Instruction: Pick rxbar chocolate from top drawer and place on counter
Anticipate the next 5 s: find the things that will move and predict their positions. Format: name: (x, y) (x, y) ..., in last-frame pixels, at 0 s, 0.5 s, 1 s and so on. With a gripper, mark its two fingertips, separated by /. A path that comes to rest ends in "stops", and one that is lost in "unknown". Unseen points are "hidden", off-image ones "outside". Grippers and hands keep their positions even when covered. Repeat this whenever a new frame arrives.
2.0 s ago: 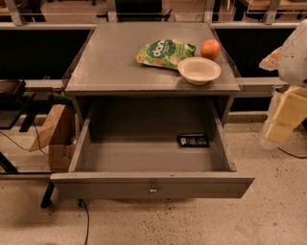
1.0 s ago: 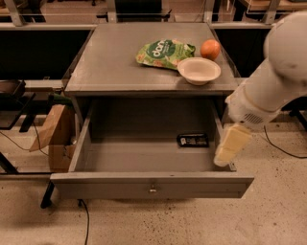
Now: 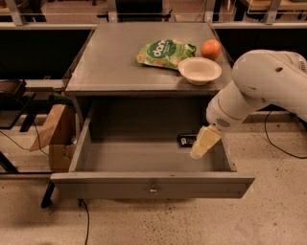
black rxbar chocolate bar: (193, 140) (193, 140) (193, 140) (193, 140) (193, 140) (193, 140) (194, 142) (195, 150) (195, 153) stops
robot gripper with yellow fingers: (194, 156)/(209, 109) (181, 146)/(195, 108) (173, 147)/(188, 113) (170, 151)/(186, 119) (171, 156)/(187, 124) (173, 158)/(187, 126) (176, 152)/(187, 131) (182, 145)/(188, 137) (185, 142)/(189, 139) (186, 144)/(190, 137) (184, 150)/(191, 134)

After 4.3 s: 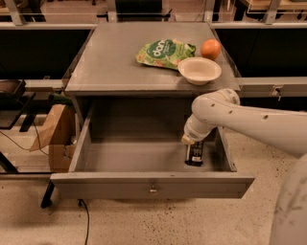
black rxbar chocolate bar: (195, 153) (195, 153) (195, 153) (195, 153) (195, 153) (195, 153) (195, 153) (195, 154) (196, 155) (195, 158) (197, 159)
robot gripper with yellow fingers: (186, 142)/(190, 138) (185, 148)/(191, 135) (183, 153)/(192, 133) (181, 159)/(192, 128) (179, 164)/(189, 129) (180, 168)/(189, 133) (182, 173)/(189, 138) (183, 174)/(189, 139) (185, 172)/(190, 142) (186, 168)/(190, 150) (188, 166)/(190, 155)

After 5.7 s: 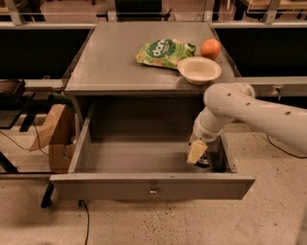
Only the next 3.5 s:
black rxbar chocolate bar: (201, 155) (208, 144) (209, 126) (184, 94) (158, 70) (143, 61) (132, 56) (129, 54)
robot gripper with yellow fingers: (191, 162)/(194, 151) (198, 152)/(200, 140) (197, 135)/(200, 123) (170, 99)/(174, 89) (143, 75)/(148, 67) (128, 63)/(132, 58) (118, 55)/(122, 51) (114, 52)/(118, 48)

